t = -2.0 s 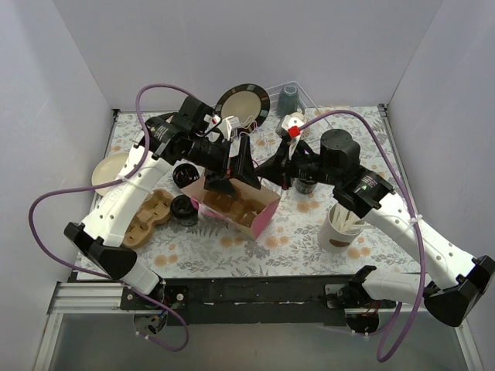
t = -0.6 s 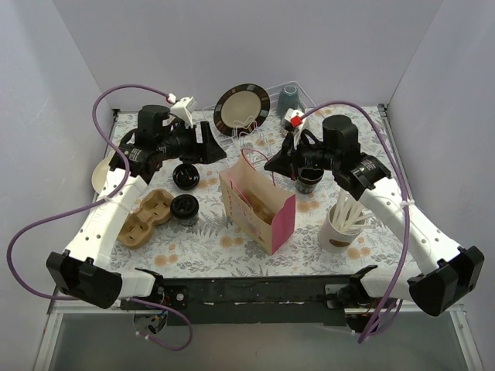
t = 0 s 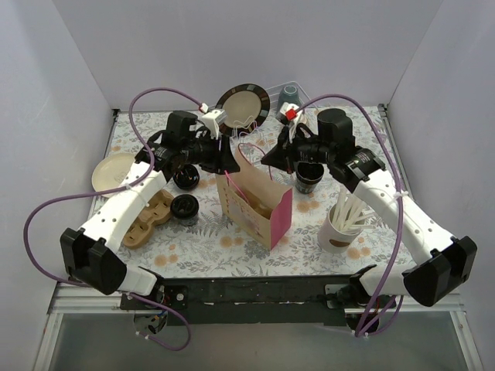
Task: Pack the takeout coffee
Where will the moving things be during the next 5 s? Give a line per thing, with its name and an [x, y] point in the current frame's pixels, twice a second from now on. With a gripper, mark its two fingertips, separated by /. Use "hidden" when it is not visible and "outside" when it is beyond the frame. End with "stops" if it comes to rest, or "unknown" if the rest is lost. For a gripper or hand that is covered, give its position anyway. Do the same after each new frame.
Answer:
paper bag with pink handles: [254, 199] [252, 201] [251, 203] [251, 206] [250, 203] [252, 196] [257, 192] [257, 197] [253, 197] [251, 191] [252, 187]
brown cardboard cup carrier: [253, 207] [250, 210] [248, 212] hidden [249, 212] [252, 202] [256, 193] [255, 196] stops
robot's left gripper: [231, 166]/[239, 168] [232, 174]/[233, 174] [220, 178]/[221, 177] [221, 181]/[222, 180] [217, 181]/[226, 178] [212, 184]/[222, 182] [228, 184]/[230, 184] [220, 198]/[230, 198] [213, 188]/[232, 187] [191, 168]/[218, 159] [175, 188]/[202, 174]
robot's right gripper: [261, 159]/[261, 159] [278, 135]/[289, 133] [282, 175]/[296, 177] [278, 199]/[293, 203] [288, 196]/[289, 196] [278, 175]/[278, 175] [287, 167]/[287, 167] [289, 182]/[289, 182] [282, 174]/[282, 174] [287, 179]/[287, 179] [292, 172]/[292, 172]

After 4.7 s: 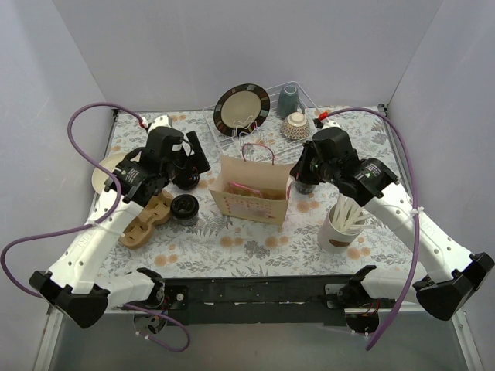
robot's left gripper: [177, 173]/[206, 161] [169, 203]/[194, 186] [167, 203]/[193, 194] [171, 201]/[198, 195] [172, 205]/[196, 200] [171, 206]/[196, 202] [172, 211]/[196, 207] [170, 200]/[196, 194] [170, 203]/[194, 199] [172, 205]/[194, 201] [175, 205]/[196, 201]
robot's right gripper: [292, 172]/[292, 172] [289, 172]/[289, 172] [281, 172]/[291, 171] [285, 176]/[295, 175] [288, 175]/[298, 174] [291, 174]/[302, 174] [291, 174]/[302, 173] [292, 174]/[303, 173] [292, 174]/[303, 173] [292, 174]/[303, 173] [294, 167]/[309, 168]

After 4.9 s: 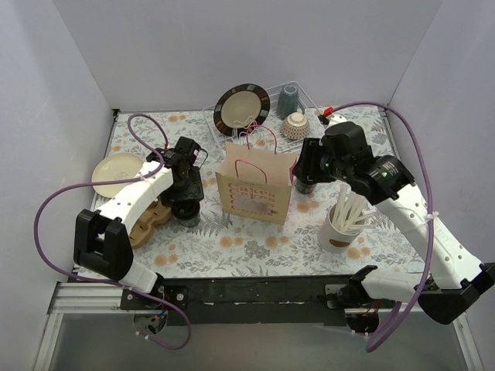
paper bag with pink handles: [254, 182] [254, 182] [256, 183] [258, 186] [259, 189] [258, 188] [254, 188] [251, 190] [252, 192] stops
black lidded coffee cup: [186, 212] [191, 183] [205, 159] [224, 139] [236, 137] [243, 149] [242, 162] [248, 176] [251, 186] [252, 196] [246, 197]
robot's left gripper: [174, 206]/[195, 202] [176, 189]/[198, 184] [179, 147]/[202, 139] [202, 130]/[222, 126] [210, 135]/[228, 133] [222, 137]/[236, 136] [222, 158]/[239, 158] [231, 158]/[251, 165] [236, 177]/[253, 191] [241, 180]/[254, 198] [235, 180]/[248, 200]
robot's right gripper: [294, 170]/[308, 170] [288, 166]/[303, 168] [295, 171]/[295, 171] [293, 171]/[293, 171] [288, 173]/[288, 173] [288, 173]/[288, 173] [286, 172]/[286, 172] [285, 173]/[285, 173] [284, 179]/[284, 179] [282, 180]/[282, 180] [289, 186]/[289, 186]

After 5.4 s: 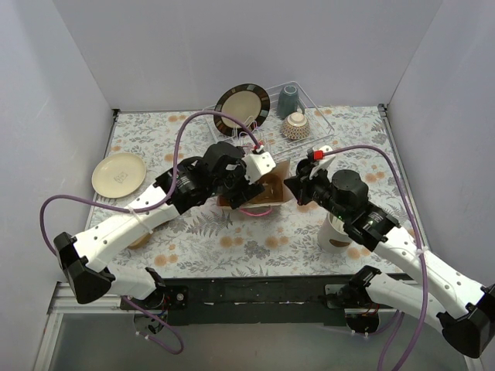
paper bag with pink handles: [254, 189] [254, 191] [255, 194] [254, 197] [254, 197] [254, 197] [252, 199] [250, 198] [249, 199] stops
robot's left gripper: [236, 172]/[248, 193] [235, 178]/[246, 200] [233, 180]/[244, 201] [230, 182]/[241, 204] [230, 183]/[240, 205] [230, 182]/[240, 205] [229, 185]/[238, 208] [228, 183]/[237, 205] [224, 182]/[232, 205] [223, 185]/[230, 208] [225, 179]/[231, 202]
robot's right gripper: [285, 179]/[285, 179] [282, 183]/[286, 180] [283, 171]/[293, 160] [275, 172]/[279, 158] [275, 177]/[276, 168] [275, 176]/[276, 165] [270, 176]/[271, 167] [272, 178]/[272, 178] [272, 177]/[272, 177] [269, 175]/[269, 175] [270, 179]/[270, 179]

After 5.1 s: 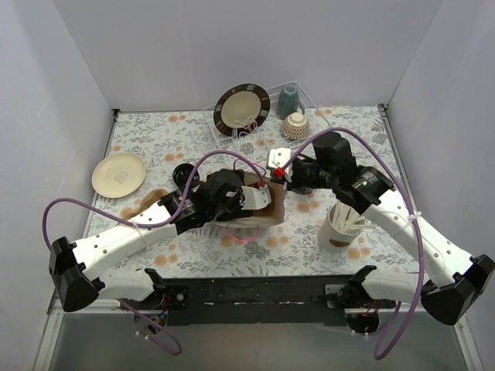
paper bag with pink handles: [245, 200] [244, 202] [243, 203] [241, 202] [238, 203] [237, 202] [237, 204] [237, 204] [236, 211] [236, 213] [235, 216]
brown cardboard cup carrier: [248, 198] [247, 198] [246, 198] [245, 198] [244, 198] [243, 198] [243, 199] [242, 200] [240, 207] [241, 212] [241, 219]
robot's left gripper: [225, 179]/[230, 202] [223, 183]/[228, 205] [220, 185]/[225, 207] [221, 181]/[227, 202] [217, 186]/[222, 208] [215, 183]/[223, 203] [215, 186]/[223, 206] [215, 183]/[224, 203] [215, 188]/[224, 210] [220, 193]/[228, 214] [221, 202]/[228, 223]
robot's right gripper: [270, 179]/[270, 179] [270, 175]/[270, 175] [267, 177]/[267, 177] [262, 173]/[262, 173] [263, 177]/[263, 177] [259, 180]/[259, 180] [257, 179]/[257, 179] [259, 182]/[259, 182] [259, 188]/[259, 188] [261, 194]/[261, 194] [262, 196]/[262, 196]

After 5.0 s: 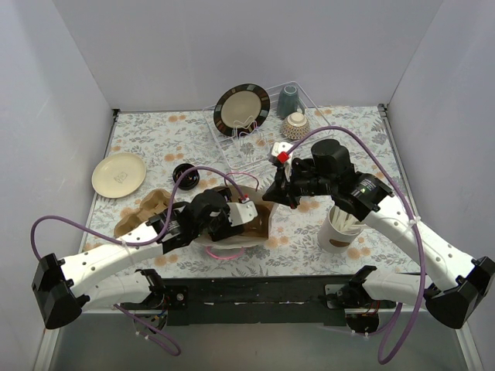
paper bag with pink handles: [235, 216] [233, 216] [233, 210] [233, 204] [232, 203] [241, 194] [242, 187] [249, 193] [258, 200] [256, 191] [254, 185]
black lidded coffee cup: hidden hidden hidden hidden hidden hidden [236, 189] [239, 198] [241, 209] [239, 199] [237, 192]
brown cardboard cup carrier: [241, 220] [237, 220] [237, 217] [236, 214] [235, 209] [240, 200] hidden hidden [256, 203] [254, 193] [253, 187]
robot's left gripper: [221, 202]/[228, 224] [220, 204]/[229, 225] [220, 198]/[232, 219] [219, 193]/[235, 216] [229, 176]/[247, 198] [224, 162]/[250, 177] [189, 136]/[215, 136] [193, 167]/[217, 166] [198, 182]/[221, 179] [197, 193]/[217, 191] [215, 197]/[236, 197]
robot's right gripper: [262, 196]/[262, 196] [261, 200]/[261, 200] [258, 199]/[258, 199] [256, 196]/[256, 196] [256, 186]/[256, 186] [269, 172]/[269, 172] [276, 173]/[276, 173] [278, 176]/[278, 176] [278, 171]/[278, 171] [274, 156]/[274, 156] [273, 154]/[273, 154]

